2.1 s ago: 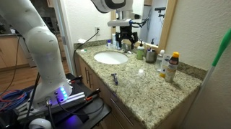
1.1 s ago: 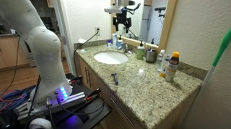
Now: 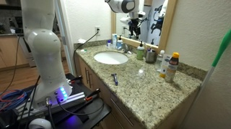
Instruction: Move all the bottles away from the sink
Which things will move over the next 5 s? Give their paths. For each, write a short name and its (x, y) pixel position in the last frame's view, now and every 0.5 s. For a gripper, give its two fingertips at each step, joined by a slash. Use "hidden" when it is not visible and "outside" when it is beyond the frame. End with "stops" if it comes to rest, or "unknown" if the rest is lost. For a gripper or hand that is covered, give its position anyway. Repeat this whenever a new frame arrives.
green pump soap bottle: (140, 52) (140, 52) (140, 52) (140, 52) (140, 52) (140, 52) (140, 51) (139, 49) (136, 39) (133, 41) (131, 45)
gripper: (137, 38)/(132, 36) (140, 40)/(135, 37) (141, 45)/(137, 42) (142, 47)/(138, 44) (143, 47)/(139, 43) (143, 46)/(141, 44) (143, 46)/(141, 44) (142, 44)/(141, 43) (139, 33)/(137, 32) (133, 29)/(131, 28) (132, 37)/(130, 36)

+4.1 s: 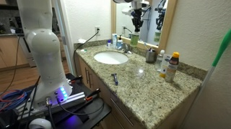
green pump soap bottle: (135, 38) (133, 42) (131, 46) (144, 62) (151, 72) (156, 80) (157, 88) (156, 87) (154, 86) (150, 87) (151, 88)
gripper: (139, 31)/(137, 30) (133, 30)/(130, 29) (134, 37)/(131, 36) (152, 56)/(150, 54) (158, 61)/(155, 59) (163, 73)/(160, 69) (165, 80)/(161, 76) (164, 77)/(159, 74) (163, 76)/(158, 73) (157, 78)/(153, 75) (161, 82)/(151, 75)

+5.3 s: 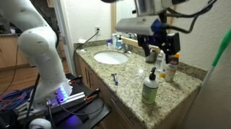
gripper: (168, 62)/(149, 57) (140, 23)/(119, 23) (134, 19)/(115, 20) (116, 10)/(101, 12) (113, 21)/(100, 23) (109, 18)/(98, 19) (106, 23)/(96, 23) (107, 18)/(98, 18) (108, 26)/(102, 26) (110, 27)/(104, 26) (116, 30)/(111, 28)

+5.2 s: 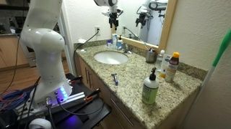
blue pump soap bottle: (120, 43) (120, 43) (120, 43) (120, 43) (120, 43) (120, 43) (120, 43) (120, 37) (122, 29) (124, 33) (126, 40)
gripper: (116, 30)/(112, 28) (119, 37)/(115, 35) (121, 37)/(117, 35) (122, 38)/(118, 36) (123, 40)/(119, 38) (122, 40)/(119, 39) (121, 40)/(120, 39) (121, 33)/(119, 32) (123, 22)/(121, 22) (127, 25)/(126, 25) (127, 33)/(126, 33)

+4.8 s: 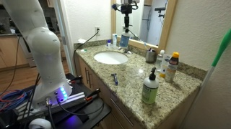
blue pump soap bottle: (125, 39) (127, 41) (144, 49) (147, 55) (149, 68) (152, 73) (157, 74) (159, 74) stops
gripper: (127, 32)/(127, 31) (129, 33)/(129, 33) (144, 42)/(145, 41) (148, 48)/(150, 46) (150, 62)/(153, 61) (155, 68)/(159, 66) (154, 68)/(161, 65) (149, 50)/(157, 45) (135, 32)/(141, 28) (124, 31)/(128, 28) (125, 32)/(128, 31)

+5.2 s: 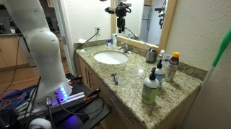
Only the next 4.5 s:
gripper: (121, 33)/(123, 31) (117, 25)/(118, 23) (112, 25)/(111, 23) (112, 25)/(111, 23) (113, 29)/(111, 27) (114, 29)/(112, 27) (115, 34)/(113, 31) (116, 36)/(114, 34) (115, 36)/(115, 35) (115, 36)/(115, 36)

